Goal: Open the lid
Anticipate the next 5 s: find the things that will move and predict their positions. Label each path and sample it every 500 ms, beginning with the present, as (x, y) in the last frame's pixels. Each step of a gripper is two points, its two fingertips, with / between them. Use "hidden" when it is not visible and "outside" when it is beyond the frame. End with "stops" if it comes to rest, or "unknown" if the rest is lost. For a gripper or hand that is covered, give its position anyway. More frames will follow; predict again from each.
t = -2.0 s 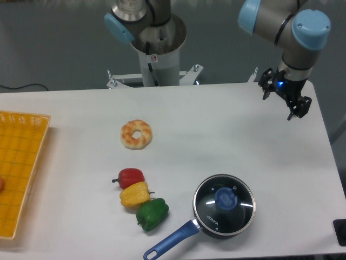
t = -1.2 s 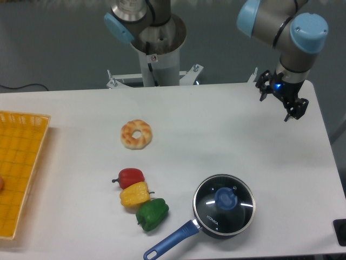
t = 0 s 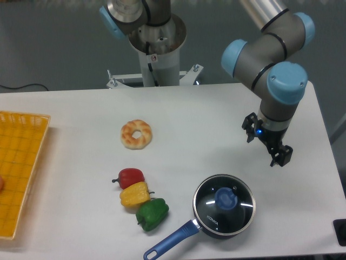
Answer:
gripper: (272, 164)/(250, 142) (267, 181)/(245, 158) (263, 191)/(240, 168) (256, 198)/(234, 174) (249, 201)/(226, 178) (247, 204)/(224, 180) (243, 205)/(220, 181) (242, 207)/(220, 183) (239, 210)/(217, 186) (235, 212)/(213, 187) (234, 212)/(213, 187)

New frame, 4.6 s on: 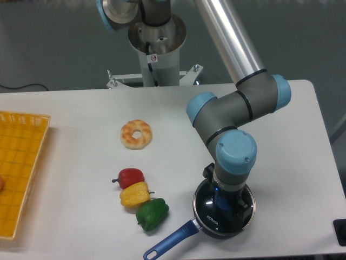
gripper: (235, 212)/(213, 187) (234, 212)/(213, 187) (236, 209)/(215, 185) (236, 209)/(214, 184) (235, 210)/(214, 185) (235, 210)/(214, 186) (235, 209)/(217, 187) (234, 208)/(218, 188) (233, 207)/(219, 190) (232, 205)/(219, 191) (231, 203)/(220, 190)

